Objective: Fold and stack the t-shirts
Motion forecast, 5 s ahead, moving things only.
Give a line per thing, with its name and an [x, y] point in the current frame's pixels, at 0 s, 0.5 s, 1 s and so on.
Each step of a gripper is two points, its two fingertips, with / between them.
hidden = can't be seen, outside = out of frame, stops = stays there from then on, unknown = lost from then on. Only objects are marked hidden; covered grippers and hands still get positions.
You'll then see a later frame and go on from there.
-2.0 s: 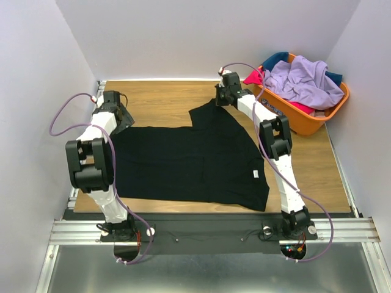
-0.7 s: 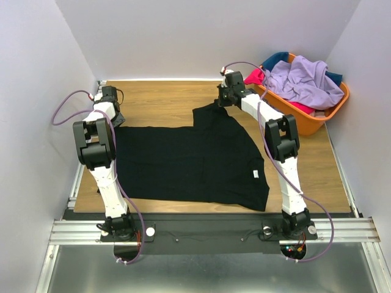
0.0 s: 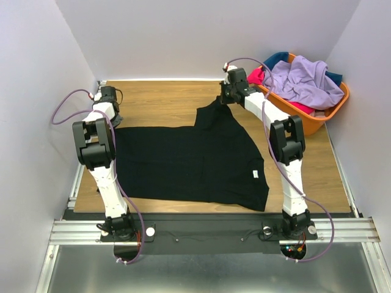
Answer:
black t-shirt: [191, 160] [191, 160] [188, 164] [188, 172] [189, 176] [188, 177] [188, 177] [188, 177] [189, 176] [191, 171] [195, 162]
robot's left gripper: [114, 127]/[114, 127] [114, 129]/[114, 129] [110, 127]/[110, 127] [109, 141]/[109, 141] [106, 151]/[106, 151] [99, 152]/[110, 144] [121, 147]/[132, 139] [126, 158]/[136, 150] [127, 160]/[138, 153] [129, 153]/[139, 146] [131, 142]/[142, 135]
robot's right gripper: [220, 99]/[220, 99] [227, 100]/[227, 100] [235, 117]/[235, 117] [238, 143]/[238, 143] [246, 157]/[246, 157] [249, 164]/[261, 163] [247, 152]/[258, 152] [251, 145]/[259, 146] [252, 147]/[254, 147] [260, 139]/[260, 139] [262, 136]/[262, 136]

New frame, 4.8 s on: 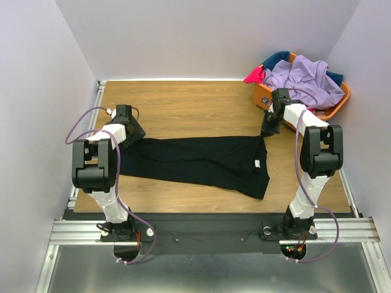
robot's left gripper: [132, 142]/[142, 135] [127, 149]/[139, 141] [121, 156]/[135, 148] [130, 140]/[143, 132] [148, 145]/[163, 138] [148, 145]/[163, 138] [148, 145]/[163, 138] [148, 145]/[163, 137] [148, 145]/[163, 137] [148, 144]/[163, 137] [144, 145]/[160, 137]
robot's right gripper: [262, 136]/[262, 136] [262, 135]/[263, 135] [262, 135]/[263, 135] [261, 130]/[271, 133] [233, 151]/[242, 152] [224, 159]/[232, 160] [225, 164]/[226, 164] [225, 163]/[225, 163] [215, 169]/[216, 169] [205, 167]/[212, 163] [218, 148]/[228, 145]

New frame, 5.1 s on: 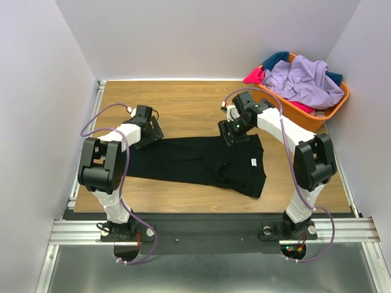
robot's left gripper: [144, 145]/[160, 137] [144, 145]/[160, 137] [144, 145]/[159, 137] [144, 145]/[159, 137] [143, 145]/[159, 137] [134, 148]/[150, 139] [127, 147]/[143, 137] [127, 149]/[143, 140] [127, 156]/[143, 146] [110, 153]/[126, 141] [106, 147]/[118, 140]
robot's right gripper: [220, 150]/[230, 148] [215, 159]/[224, 157] [212, 171]/[213, 170] [204, 175]/[205, 174] [193, 172]/[200, 168] [231, 141]/[242, 141] [242, 132]/[252, 134] [246, 135]/[250, 136] [257, 136]/[257, 136] stops

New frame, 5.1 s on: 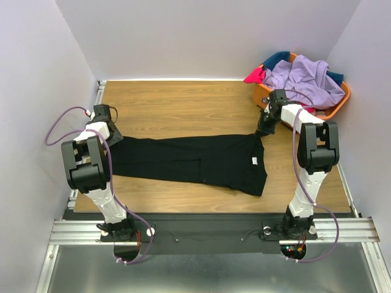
black t-shirt: [191, 161] [191, 161] [191, 161] [191, 161] [191, 160] [190, 159] [189, 156] [189, 154] [188, 151] stops
robot's left gripper: [107, 147]/[117, 141] [107, 143]/[114, 139] [110, 140]/[117, 136] [112, 139]/[116, 137] [113, 136]/[113, 136] [107, 135]/[107, 135] [104, 132]/[104, 132] [105, 134]/[105, 134] [102, 127]/[107, 123] [101, 136]/[112, 128] [105, 136]/[107, 134]
robot's right gripper: [256, 135]/[256, 135] [256, 135]/[256, 135] [255, 135]/[255, 135] [255, 135]/[255, 135] [255, 135]/[255, 135] [257, 135]/[257, 135] [258, 131]/[258, 131] [258, 127]/[258, 127] [254, 123]/[254, 123] stops

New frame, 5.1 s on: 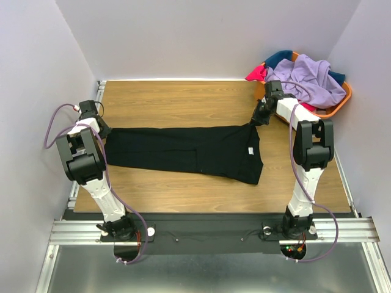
black t-shirt: [188, 151] [188, 151] [188, 151] [188, 151] [188, 151] [188, 151] [190, 145] stops
robot's left gripper: [105, 136]/[107, 134] [106, 132]/[106, 132] [104, 131]/[116, 123] [121, 123]/[134, 117] [134, 136]/[146, 130] [133, 137]/[146, 131] [133, 146]/[146, 140] [135, 153]/[148, 146] [144, 146]/[157, 141] [153, 150]/[167, 147] [167, 155]/[180, 151]
robot's right gripper: [252, 123]/[252, 123] [252, 124]/[252, 124] [248, 122]/[256, 126] [252, 116]/[262, 119] [235, 119]/[241, 120] [231, 131]/[237, 131] [223, 114]/[230, 115] [215, 109]/[226, 110] [223, 113]/[234, 114] [225, 129]/[237, 130] [216, 109]/[227, 110]

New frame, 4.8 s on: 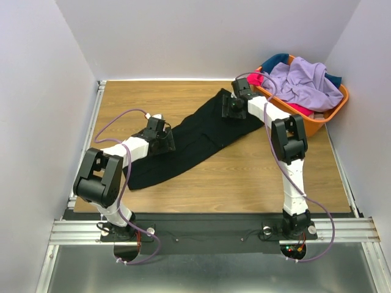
black t-shirt: [191, 142] [190, 145] [190, 145] [190, 145] [194, 142] [201, 140] stops
robot's left gripper: [161, 152]/[175, 148] [170, 162]/[184, 159] [167, 159]/[182, 157] [168, 173]/[182, 173] [181, 174]/[194, 172] [200, 171]/[213, 171] [192, 145]/[207, 146] [176, 177]/[191, 177] [175, 198]/[189, 197] [180, 202]/[192, 201] [185, 201]/[185, 201]
robot's right gripper: [221, 117]/[232, 118] [210, 103]/[220, 105] [213, 107]/[224, 109] [218, 121]/[229, 122] [212, 109]/[222, 111] [208, 104]/[219, 106] [219, 103]/[233, 104] [230, 162]/[245, 162] [222, 188]/[236, 185] [221, 189]/[235, 186] [218, 190]/[232, 187]

